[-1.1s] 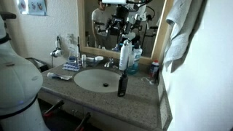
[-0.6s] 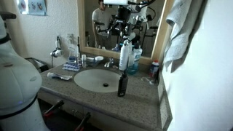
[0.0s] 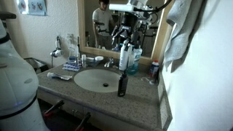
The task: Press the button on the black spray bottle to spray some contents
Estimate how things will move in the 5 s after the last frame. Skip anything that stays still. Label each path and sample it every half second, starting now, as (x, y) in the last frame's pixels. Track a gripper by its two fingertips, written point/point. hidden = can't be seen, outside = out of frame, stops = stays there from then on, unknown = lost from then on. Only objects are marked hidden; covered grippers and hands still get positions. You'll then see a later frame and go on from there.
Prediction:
gripper: (126, 51)/(114, 46) (128, 58)/(118, 52) (125, 60)/(120, 58) (122, 64)/(122, 64) (124, 68)/(123, 68) (125, 68)/(125, 68) (126, 69)/(125, 69) (126, 70)/(126, 70) (125, 70)/(125, 70) (123, 70)/(123, 70) (121, 70)/(121, 70)

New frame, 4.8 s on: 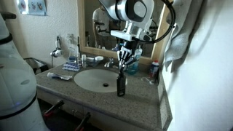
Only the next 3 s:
gripper: (121, 70)/(121, 70) (122, 71)/(122, 71) (122, 71)/(122, 71) (123, 69)/(123, 68) (125, 62)/(125, 62) (126, 52)/(122, 51) (127, 46)/(116, 43)

